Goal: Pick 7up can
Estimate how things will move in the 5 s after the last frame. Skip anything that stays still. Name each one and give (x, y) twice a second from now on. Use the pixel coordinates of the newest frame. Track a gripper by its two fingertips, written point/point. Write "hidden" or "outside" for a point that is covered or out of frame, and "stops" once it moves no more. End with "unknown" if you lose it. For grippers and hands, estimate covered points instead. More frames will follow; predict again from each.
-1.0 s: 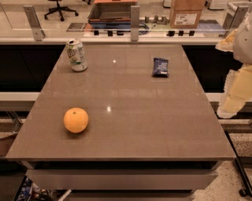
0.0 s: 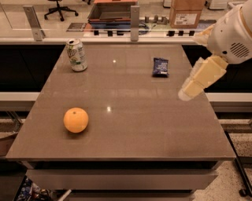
robot gripper: (182, 97)/(194, 38) (176, 93)/(189, 35) (170, 95)/(186, 38) (147, 93)/(168, 42) (124, 92)/(150, 46) (109, 86)/(138, 44) (96, 82)/(128, 44) (83, 80)/(113, 43) (69, 80)/(99, 43) (61, 75)/(93, 43) (56, 69)/(89, 41)

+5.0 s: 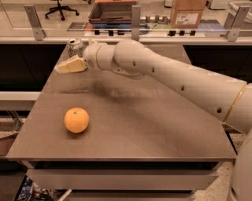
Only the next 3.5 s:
7up soda can: (77, 55) (77, 55) (71, 56) (71, 56) (70, 52) (68, 48) (66, 43) (64, 30)
robot gripper: (56, 69)/(89, 41) (57, 62)/(85, 40) (58, 54)/(73, 42) (59, 53)/(73, 42) (58, 49)/(72, 38) (56, 45)/(71, 33) (54, 40)/(70, 27) (50, 28)/(66, 13)

